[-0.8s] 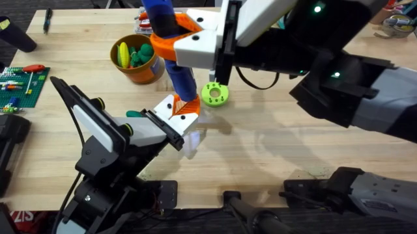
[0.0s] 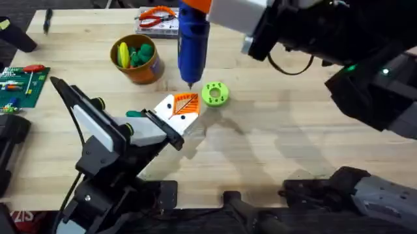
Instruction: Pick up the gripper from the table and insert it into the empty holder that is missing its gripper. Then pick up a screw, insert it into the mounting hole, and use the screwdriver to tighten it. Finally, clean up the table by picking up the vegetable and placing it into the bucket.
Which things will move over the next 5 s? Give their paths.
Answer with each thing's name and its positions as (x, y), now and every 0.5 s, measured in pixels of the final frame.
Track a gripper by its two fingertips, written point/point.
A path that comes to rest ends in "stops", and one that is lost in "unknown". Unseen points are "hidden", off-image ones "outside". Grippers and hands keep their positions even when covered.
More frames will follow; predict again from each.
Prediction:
blue electric screwdriver: (194, 14) (164, 32) (158, 31) (159, 33) (159, 37) (158, 39) (156, 41) (155, 43) stops
left gripper: (196, 94)/(198, 96) (199, 96)/(201, 98) (204, 99)/(206, 101) stops
right gripper: (179, 0)/(192, 0) (140, 4)/(158, 0) (132, 10)/(150, 0) (134, 18)/(150, 0) (135, 28)/(150, 5) (134, 33)/(149, 10) (133, 36)/(148, 11) (132, 39)/(147, 11) stops

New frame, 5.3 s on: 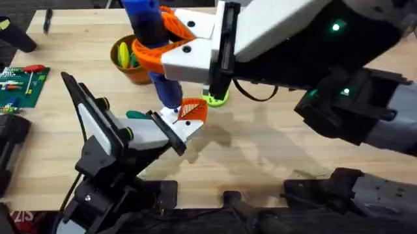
blue electric screwdriver: (154, 45) (154, 45) (154, 45) (155, 45) (155, 43) (155, 36) (157, 40) (158, 44) (155, 45) stops
right gripper: (134, 42)/(148, 11) (134, 42)/(148, 11) (134, 42)/(148, 11) (134, 43)/(148, 11) (133, 41)/(148, 9) (130, 32)/(147, 3) (132, 36)/(149, 7) (135, 42)/(150, 12) stops

